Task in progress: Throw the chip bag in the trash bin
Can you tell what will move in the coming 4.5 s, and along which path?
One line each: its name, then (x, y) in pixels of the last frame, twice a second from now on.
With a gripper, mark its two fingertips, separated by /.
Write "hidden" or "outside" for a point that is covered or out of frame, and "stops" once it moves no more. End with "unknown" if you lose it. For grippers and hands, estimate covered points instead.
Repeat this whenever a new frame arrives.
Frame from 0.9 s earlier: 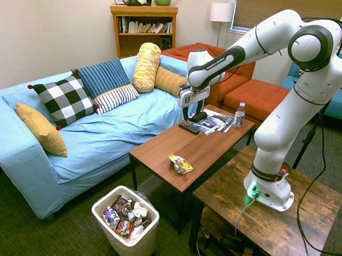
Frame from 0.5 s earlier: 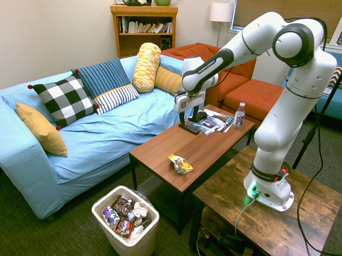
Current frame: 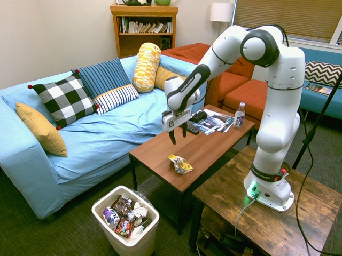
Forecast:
crumpled yellow chip bag: (181, 164) (181, 164) (181, 164) (181, 164) (181, 165) (179, 163) (171, 162) (148, 174) (132, 188) (122, 197)
robot gripper: (174, 144)/(184, 137) (173, 159)/(182, 151) (171, 163)/(180, 155) (169, 164)/(178, 157) (169, 163)/(175, 158) (171, 160)/(173, 159) (165, 157)/(167, 156) (141, 168)/(143, 167) (124, 182)/(126, 181) (114, 190)/(116, 189)

